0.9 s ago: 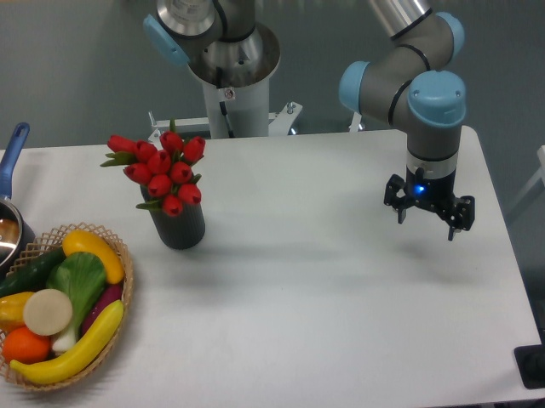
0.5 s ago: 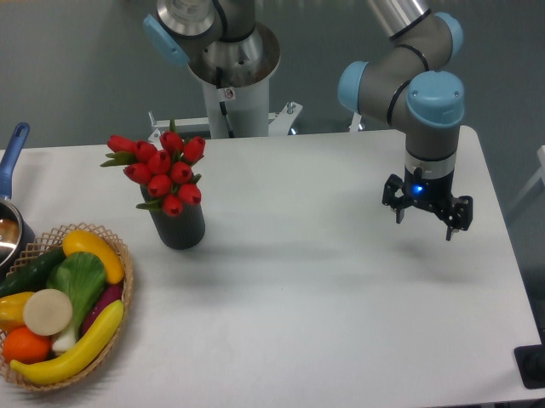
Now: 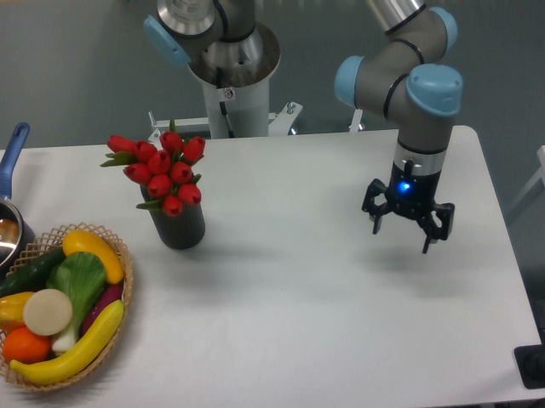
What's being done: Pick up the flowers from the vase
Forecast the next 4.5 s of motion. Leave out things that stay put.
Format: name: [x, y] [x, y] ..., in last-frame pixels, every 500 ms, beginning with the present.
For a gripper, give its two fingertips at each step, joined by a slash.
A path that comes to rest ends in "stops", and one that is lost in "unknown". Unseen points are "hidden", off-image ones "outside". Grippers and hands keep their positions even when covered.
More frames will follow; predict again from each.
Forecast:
red tulip bouquet: [162, 174] [162, 174] [162, 174] [162, 174] [161, 173] [157, 168] [153, 162] [159, 149] [179, 127] [198, 105]
gripper: [427, 248]/[380, 231] [361, 246]/[316, 223] [291, 203]/[250, 180] [213, 178]/[177, 151] [191, 179]/[158, 149] [183, 191]/[158, 165] [166, 177]/[166, 177] [159, 156]/[159, 156] [157, 127]/[157, 127] [170, 103]/[170, 103]

